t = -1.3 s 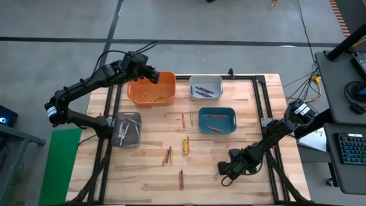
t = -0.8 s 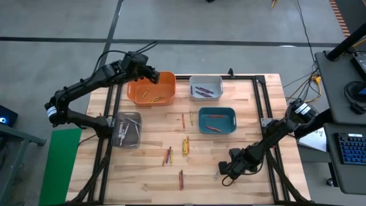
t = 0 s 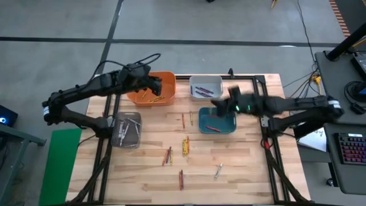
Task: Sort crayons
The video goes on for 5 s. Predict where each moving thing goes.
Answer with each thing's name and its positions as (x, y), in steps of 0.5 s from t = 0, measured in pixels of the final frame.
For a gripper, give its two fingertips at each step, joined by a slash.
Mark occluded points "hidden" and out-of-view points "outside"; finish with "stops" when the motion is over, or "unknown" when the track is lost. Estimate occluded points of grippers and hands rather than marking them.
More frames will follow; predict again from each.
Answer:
yellow crayon: (217, 114) (197, 102) (177, 91) (162, 82) (163, 85) (165, 88) (165, 92) stops
robot's left gripper: (159, 78)/(161, 79) (157, 81)/(158, 82) (155, 84)/(157, 85) (156, 83)/(158, 84) (157, 83)/(159, 85) (159, 85)/(161, 86) (159, 85)/(161, 86) (157, 84)/(159, 85) (169, 97)/(171, 98) (175, 119)/(177, 119) (181, 117)/(184, 118)
robot's right gripper: (211, 103)/(212, 103) (183, 72)/(183, 72) (159, 67)/(159, 67) (154, 68)/(154, 68) (156, 71)/(156, 71) (155, 72)/(157, 71) (157, 71)/(159, 69) (188, 78)/(190, 76) (216, 80)/(218, 78) (214, 81)/(216, 79) (211, 85)/(213, 83)

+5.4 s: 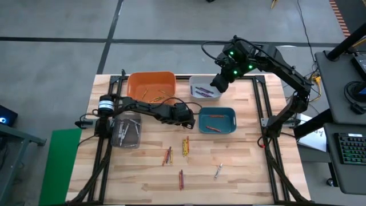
orange crayon: (183, 121) (183, 121) (183, 119) (179, 112) (175, 101) (174, 92) (173, 82) (173, 82) hidden (223, 121) (217, 127)
robot's left gripper: (181, 118)/(186, 120) (180, 119)/(184, 120) (178, 122)/(178, 122) (177, 115)/(177, 115) (170, 93)/(170, 93) (170, 88)/(170, 88) (173, 86)/(173, 86) (172, 84)/(173, 86) (165, 84)/(167, 88) (168, 85)/(170, 89) (165, 80)/(168, 84)
robot's right gripper: (211, 85)/(213, 83) (211, 85)/(213, 83) (211, 85)/(213, 83) (210, 84)/(212, 81) (196, 81)/(196, 77) (177, 81)/(177, 76) (172, 82)/(171, 76) (172, 80)/(172, 79) (213, 108)/(213, 108) (220, 118)/(221, 116) (200, 110)/(202, 107)

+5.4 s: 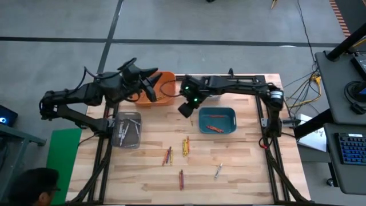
green board: (60, 168) (60, 168) (53, 165) (39, 167) (34, 177) (29, 202) hidden hidden hidden hidden hidden
robot's left gripper: (159, 69)/(162, 73) (154, 62)/(158, 66) (154, 63)/(158, 66) (153, 71)/(157, 74) (176, 100)/(179, 103) (185, 124)/(188, 126) (193, 124)/(194, 127) (192, 116)/(193, 118) (189, 114)/(192, 116) (187, 115)/(189, 118) (186, 118)/(186, 118)
robot's right gripper: (183, 112)/(185, 111) (188, 114)/(189, 113) (188, 112)/(188, 110) (194, 110)/(195, 109) (202, 92)/(203, 90) (216, 86)/(216, 84) (220, 87)/(221, 85) (216, 89)/(217, 87) (213, 91)/(214, 89) stops

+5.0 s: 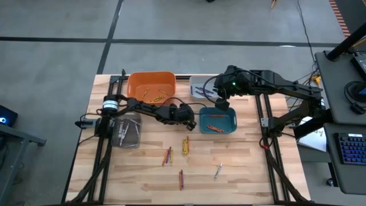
robot's left gripper: (186, 118)/(186, 118) (179, 110)/(179, 111) (149, 87)/(149, 87) (144, 86)/(146, 87) (151, 83)/(153, 84) (154, 78)/(156, 80) (155, 82)/(157, 83) (156, 86)/(158, 87) stops
robot's right gripper: (213, 90)/(214, 88) (212, 89)/(213, 87) (204, 85)/(205, 83) (203, 85)/(204, 84) (201, 107)/(201, 107) (232, 148)/(232, 146) (225, 163)/(223, 160) (222, 169)/(219, 164) (223, 170)/(220, 166) (220, 169)/(217, 165) (219, 170)/(217, 169)

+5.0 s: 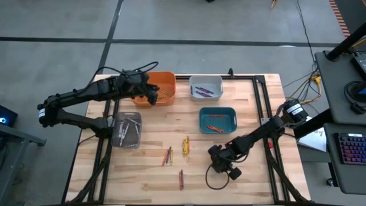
white crayon: hidden hidden (189, 98) (183, 100) (182, 100) (181, 98) (181, 97) (180, 96) (179, 94) hidden hidden
robot's left gripper: (157, 87)/(159, 88) (168, 87)/(169, 89) (173, 98)/(173, 101) (181, 94)/(181, 98) (183, 97)/(182, 103) (184, 99)/(184, 100) (182, 98)/(182, 99) (182, 99)/(182, 99) (172, 97)/(172, 97) (125, 123)/(125, 123) (123, 125)/(124, 126)
robot's right gripper: (219, 170)/(217, 169) (205, 143)/(205, 143) (191, 100)/(191, 100) (179, 104)/(179, 104) (179, 103)/(179, 103) (179, 101)/(179, 101) (179, 101)/(179, 100) (180, 102)/(179, 100) (182, 102)/(181, 97) stops

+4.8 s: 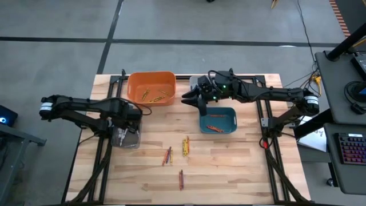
yellow crayon: (171, 158) (171, 158) (171, 158) (171, 158) (171, 158) (171, 158) (171, 158) (171, 158) (171, 158) (174, 157) (179, 157)
robot's left gripper: (123, 126)/(123, 126) (125, 123)/(127, 124) (147, 109)/(149, 110) (156, 110)/(157, 111) (161, 139)/(162, 140) (171, 158)/(172, 159) (164, 156)/(165, 158) (163, 154)/(165, 159) (164, 156)/(166, 160) (164, 156)/(166, 160) (164, 157)/(164, 157)
robot's right gripper: (182, 101)/(182, 97) (184, 104)/(185, 102) (186, 112)/(188, 111) (195, 139)/(198, 138) (218, 162)/(222, 161) (220, 166)/(224, 165) (218, 163)/(222, 162) (217, 162)/(221, 161) (216, 161)/(220, 159) stops

